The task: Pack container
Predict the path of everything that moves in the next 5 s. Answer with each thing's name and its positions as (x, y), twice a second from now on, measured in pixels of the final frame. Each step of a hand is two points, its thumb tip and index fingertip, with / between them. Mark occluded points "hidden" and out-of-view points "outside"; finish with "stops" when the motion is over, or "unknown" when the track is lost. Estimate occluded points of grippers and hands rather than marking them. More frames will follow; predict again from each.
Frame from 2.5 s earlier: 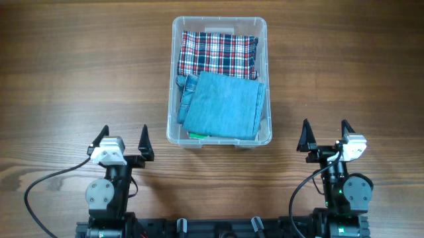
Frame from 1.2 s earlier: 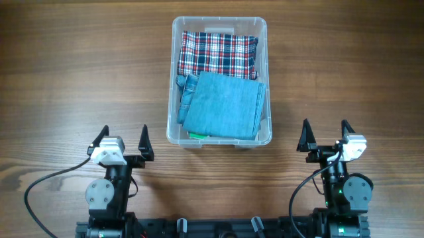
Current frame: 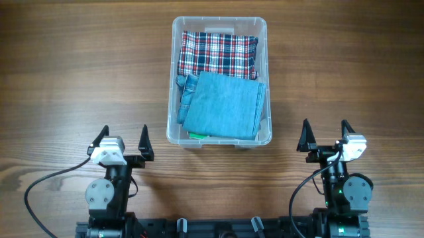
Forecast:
folded blue jeans: (221, 106) (221, 106) (221, 106) (221, 106) (221, 106) (221, 106) (221, 106) (220, 103) (209, 88) (95, 96) (79, 108)
hand on the right: outside outside outside outside outside outside (225, 117)/(254, 127) (231, 105)/(256, 115) (203, 82)/(227, 80) (95, 85)/(103, 67) (138, 73)/(143, 71)

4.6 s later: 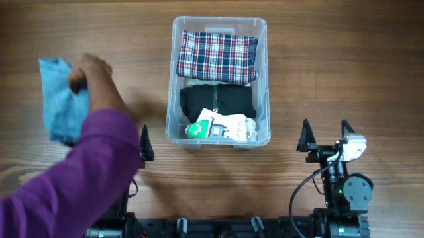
folded blue jeans: (69, 102) (81, 110) (91, 116) (90, 119) (84, 132) (79, 139) stops
folded plaid cloth: (217, 58) (217, 56) (213, 47) (172, 22) (88, 33) (95, 48) stops
rolled black garment: (218, 102) (218, 102) (218, 102) (218, 102) (218, 102) (218, 102) (218, 102) (217, 102) (210, 61) hidden hidden
hand on the right: (74, 90)/(79, 70) (154, 68)/(158, 71) (211, 42)/(220, 61) (164, 13)/(185, 24) (87, 24)/(101, 26) (114, 51)/(131, 52) (217, 95)/(235, 100) (216, 104)/(240, 102) (209, 59)/(228, 56) outside outside
hand on the left: outside outside outside outside outside outside (55, 155)/(42, 136) (31, 178)/(23, 167) (20, 172)/(10, 164) outside outside

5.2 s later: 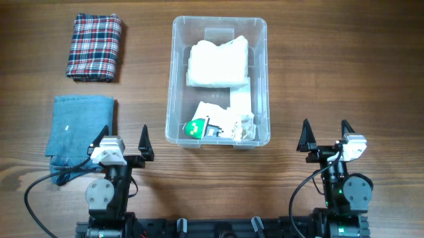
rolled black garment: hidden hidden hidden hidden (364, 79) (337, 67) (326, 62) stops
folded cream cloth: (218, 63) (218, 63) (218, 63) (218, 63) (218, 63) (218, 63) (219, 60) (288, 49) (393, 68) (391, 114) (375, 114)
hand on the right: outside outside outside outside (354, 86)/(362, 92) (265, 91)/(254, 71) (227, 76)/(214, 50) (225, 60)/(217, 38) outside (393, 106)/(399, 105) (329, 87)/(340, 65)

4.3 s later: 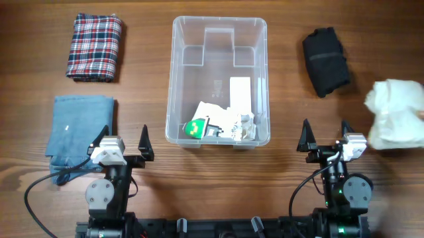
rolled black garment: (326, 62) (326, 62) (324, 57) (319, 47) (319, 46) (319, 46) (319, 46) (319, 47) (315, 50) stops
folded cream cloth: (397, 114) (382, 114) (369, 114) (369, 114) (369, 114) (369, 114) (369, 114) (369, 114) (369, 114) (367, 116) (364, 122)
white shirt with green print: (220, 122) (220, 122) (220, 122) (220, 122) (222, 121) (280, 61) (358, 36) (379, 51) (376, 55) stops
hand on the right: (418, 114)/(423, 122) (354, 95)/(363, 81) (301, 72)/(314, 43) (246, 98)/(254, 74) (216, 120)/(222, 108) (285, 51)/(295, 53) (370, 22)/(381, 32) (333, 56)/(342, 42) (323, 55)/(337, 29) (343, 81)/(357, 56) (314, 79)/(325, 50)

